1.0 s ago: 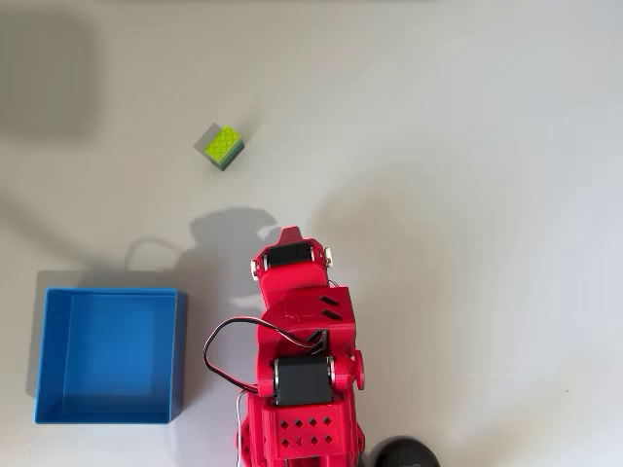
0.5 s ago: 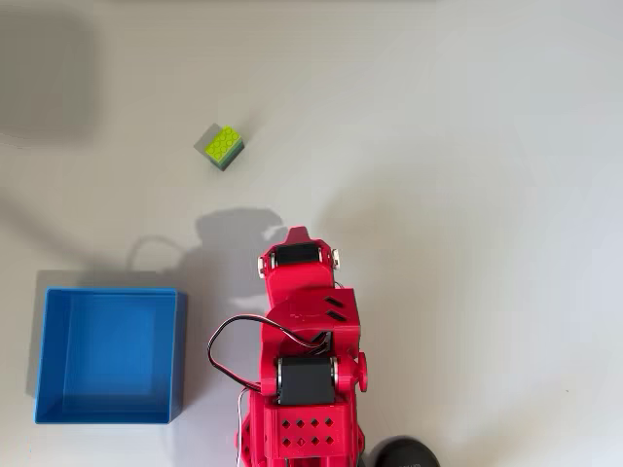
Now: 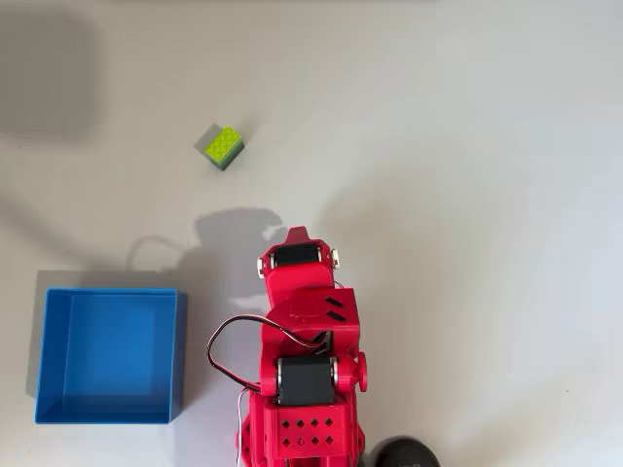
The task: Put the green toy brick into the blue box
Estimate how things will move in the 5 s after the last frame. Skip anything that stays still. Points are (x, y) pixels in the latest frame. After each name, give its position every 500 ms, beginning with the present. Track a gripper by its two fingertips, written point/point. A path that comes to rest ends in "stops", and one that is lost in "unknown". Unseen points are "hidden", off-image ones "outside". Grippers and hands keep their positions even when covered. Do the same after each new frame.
red robot gripper: (298, 228)/(298, 235) (293, 224)/(294, 232) (289, 194)/(290, 202) (249, 154)/(255, 165) (223, 111)/(244, 155) (209, 126)/(232, 166) (214, 131)/(234, 161) (215, 134)/(233, 160) (212, 136)/(229, 158) (186, 139)/(204, 161) (133, 173)/(152, 194)

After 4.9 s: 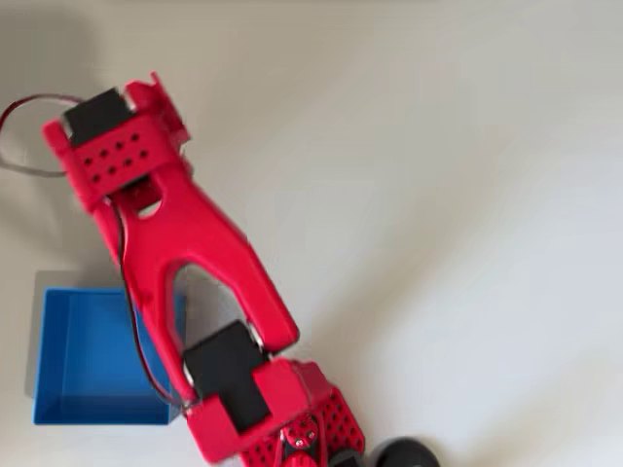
green toy brick: hidden hidden (68, 307) (81, 314) (92, 318) (114, 324) hidden hidden hidden (125, 328) (125, 328)
red robot gripper: (147, 158)/(165, 179) (75, 236)/(97, 254) (55, 303)/(82, 314) (67, 310)/(94, 321) (78, 314)/(106, 324) (73, 312)/(110, 326) (68, 298)/(108, 315) (85, 273)/(119, 291) (168, 233)/(187, 248) (251, 194)/(255, 204) (271, 212)/(273, 221)

